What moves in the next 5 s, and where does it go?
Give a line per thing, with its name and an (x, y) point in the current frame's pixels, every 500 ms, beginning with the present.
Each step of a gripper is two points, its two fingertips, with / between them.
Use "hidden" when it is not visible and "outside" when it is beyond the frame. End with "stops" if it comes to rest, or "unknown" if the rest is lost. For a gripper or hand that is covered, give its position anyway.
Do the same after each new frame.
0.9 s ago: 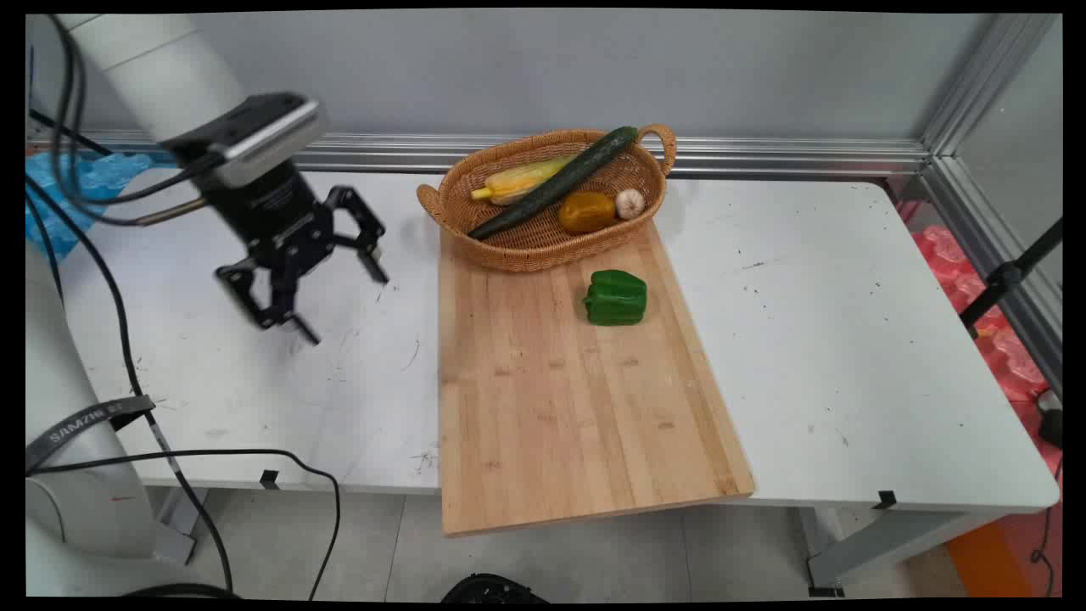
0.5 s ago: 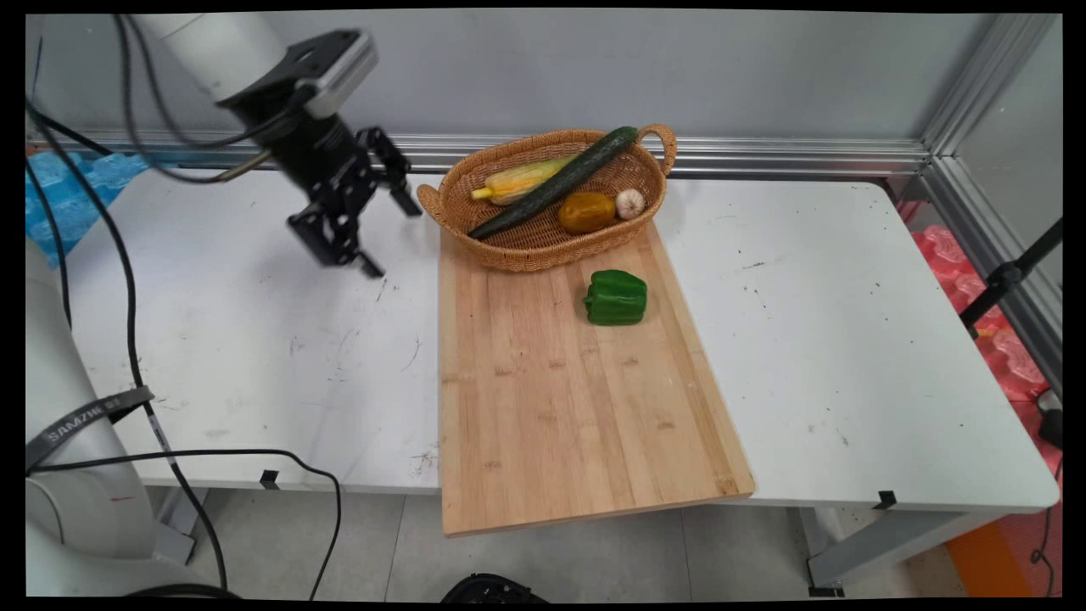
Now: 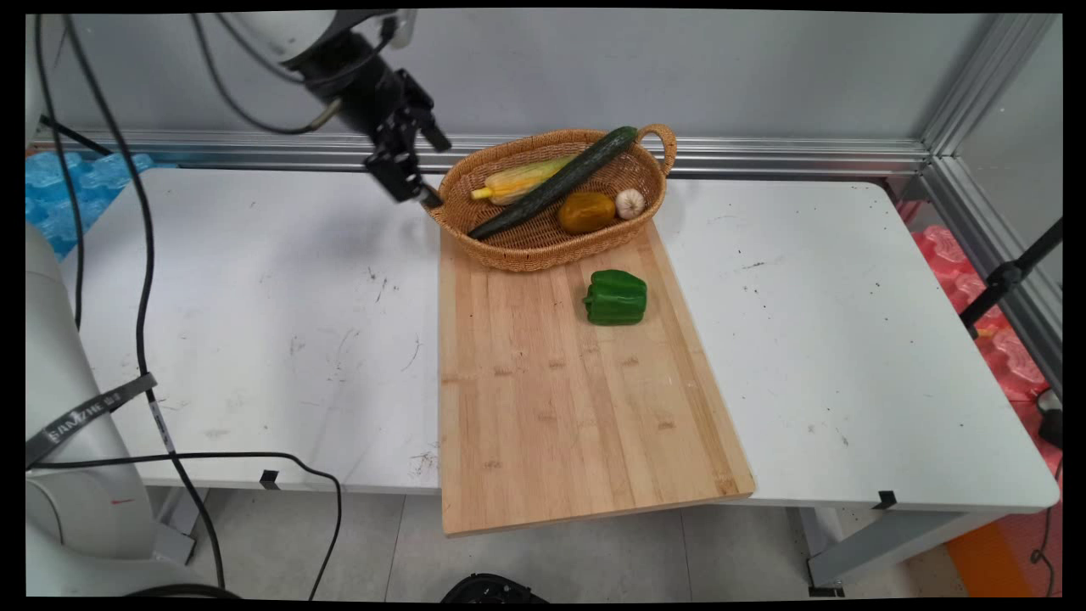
long green cucumber: (557, 185) (557, 185) (557, 185) (557, 185) (557, 184) (560, 175) (563, 167) (570, 162) (586, 166) (602, 170) (595, 201)
black robot gripper: (438, 205)/(446, 148) (500, 156)/(484, 109) (535, 158)/(520, 120) (568, 164)/(555, 134) (597, 168)/(586, 145) (599, 158)/(593, 136) (600, 148)/(600, 127) (607, 144)/(610, 123) (627, 153)/(626, 131) (647, 162)/(642, 139) (642, 201)/(637, 177)

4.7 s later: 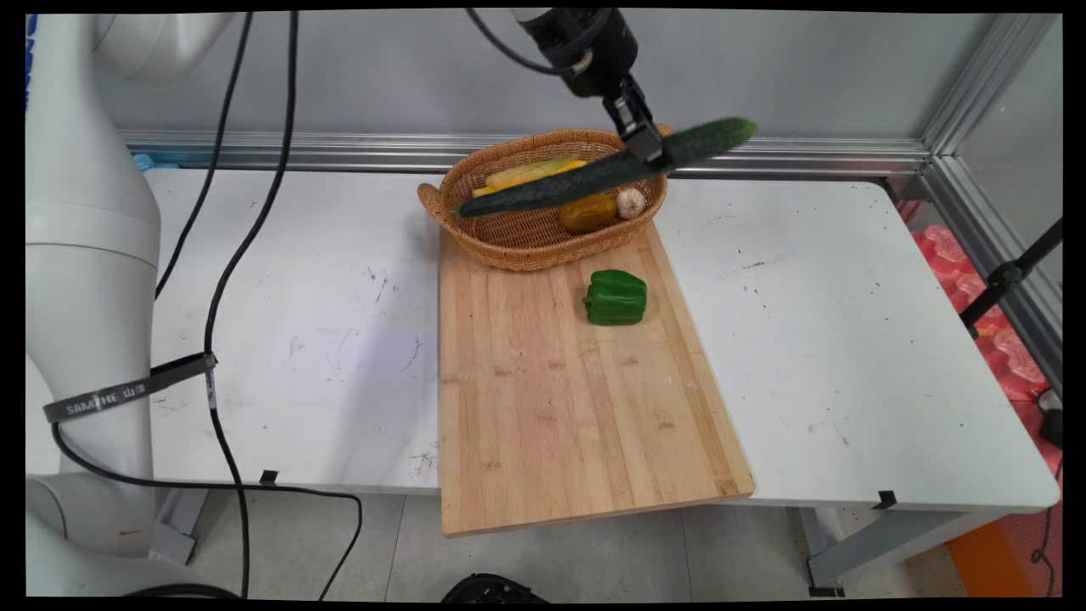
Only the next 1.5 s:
long green cucumber: (609, 171) (583, 227) (557, 282) (533, 334)
black robot gripper: (657, 166)/(650, 143) (628, 231)/(626, 207) (600, 295)/(602, 272) (574, 355)/(580, 333)

